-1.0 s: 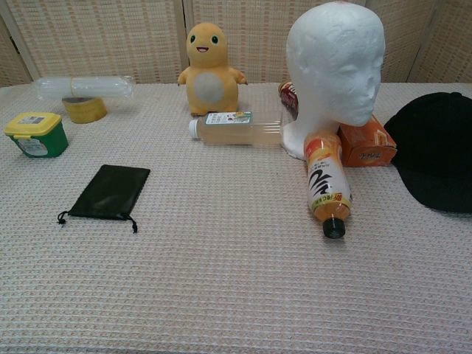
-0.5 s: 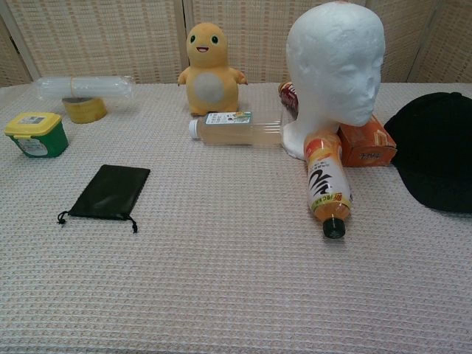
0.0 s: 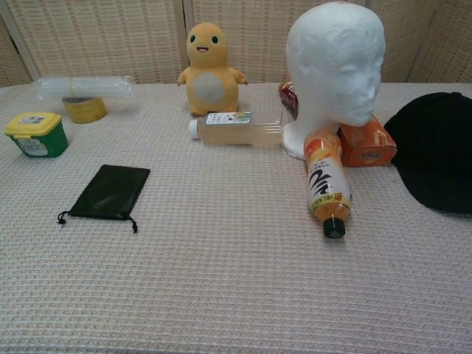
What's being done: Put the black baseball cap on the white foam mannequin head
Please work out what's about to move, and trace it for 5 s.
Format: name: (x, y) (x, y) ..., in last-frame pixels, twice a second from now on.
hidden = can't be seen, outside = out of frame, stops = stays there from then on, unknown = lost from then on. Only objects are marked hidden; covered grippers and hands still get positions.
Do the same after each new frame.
black baseball cap: (444, 148) (444, 148) (444, 148) (444, 148) (442, 141) (439, 124) (440, 121) (447, 108) (451, 96) (449, 72) (415, 23)

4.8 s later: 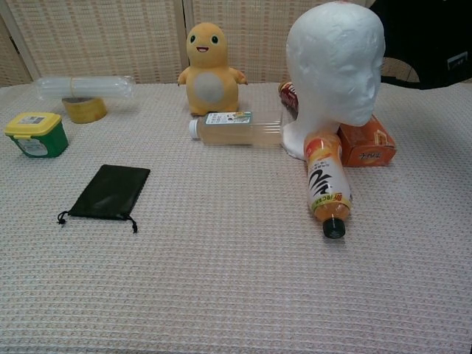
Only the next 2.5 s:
black baseball cap: (427, 34) (396, 6) (332, 1) (337, 19) (342, 33) (342, 32)

